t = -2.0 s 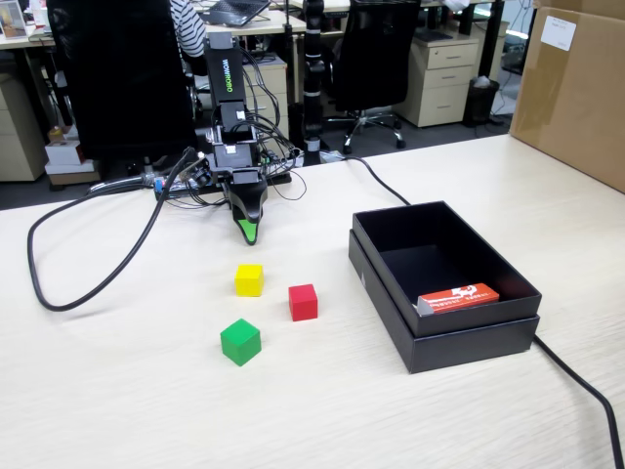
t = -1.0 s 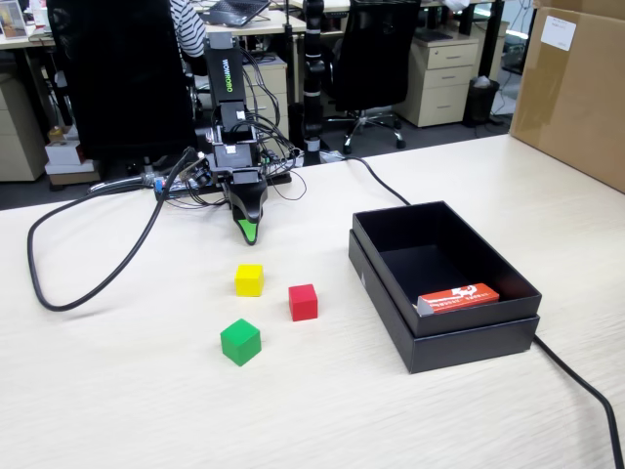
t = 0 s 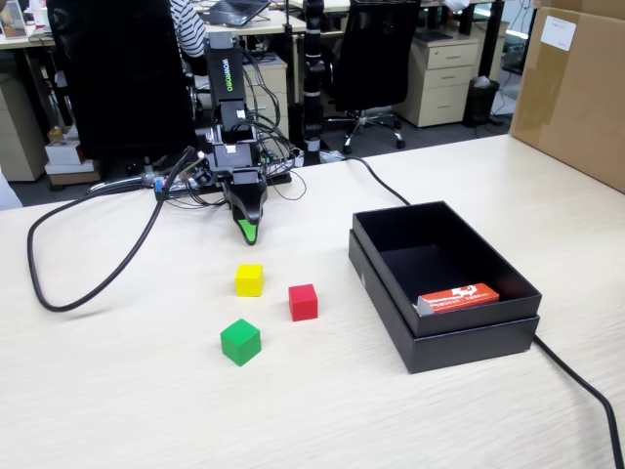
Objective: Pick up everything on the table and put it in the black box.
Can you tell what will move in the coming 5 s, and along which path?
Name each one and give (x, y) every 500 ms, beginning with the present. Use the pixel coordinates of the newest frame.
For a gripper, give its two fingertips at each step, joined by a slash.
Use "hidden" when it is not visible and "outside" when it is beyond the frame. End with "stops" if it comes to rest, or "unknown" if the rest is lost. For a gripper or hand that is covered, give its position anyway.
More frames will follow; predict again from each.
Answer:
yellow cube: (249, 280) (249, 280) (249, 280) (250, 278) (251, 277) (273, 244) (397, 205) (413, 246) (415, 254) (416, 259) (417, 261)
black robot gripper: (251, 243)/(254, 224) (249, 235)/(255, 234) (247, 249)/(248, 259) (249, 258)/(249, 271) (250, 267)/(250, 284) (271, 243)/(274, 259) (389, 209)/(413, 211) (405, 244)/(427, 250) (372, 245)/(394, 253) (337, 245)/(358, 253) (309, 264)/(328, 282)

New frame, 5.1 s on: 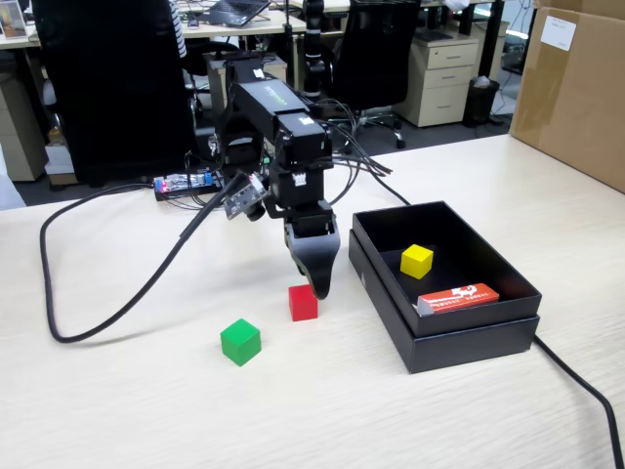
red cube: (303, 302) (303, 300) (305, 295) (402, 239) (415, 254) (408, 280) stops
green cube: (240, 342) (240, 342) (240, 342) (240, 342) (240, 342) (240, 342) (240, 342) (240, 342) (240, 342) (238, 338) (333, 244)
black robot gripper: (304, 275)/(321, 297) (300, 291)/(309, 312) (302, 292)/(306, 312) (392, 238)/(417, 247) (401, 250)/(435, 258) (382, 263)/(419, 270) (332, 215)/(359, 201) (235, 294)/(236, 312) (240, 328)/(245, 351) (242, 332)/(247, 356) (329, 241)/(352, 254)

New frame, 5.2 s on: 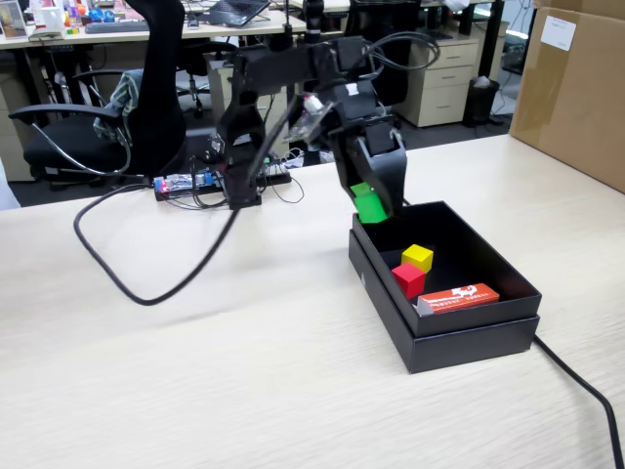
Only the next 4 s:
green cube: (371, 206) (396, 239) (395, 262) stops
black robot gripper: (363, 205)/(394, 214) (390, 236)/(414, 246) (386, 245)/(421, 256) (360, 194)/(389, 177) (318, 198)/(334, 174) (274, 218)/(277, 195) (262, 233)/(263, 206) (258, 244)/(261, 213) (257, 246)/(260, 215)

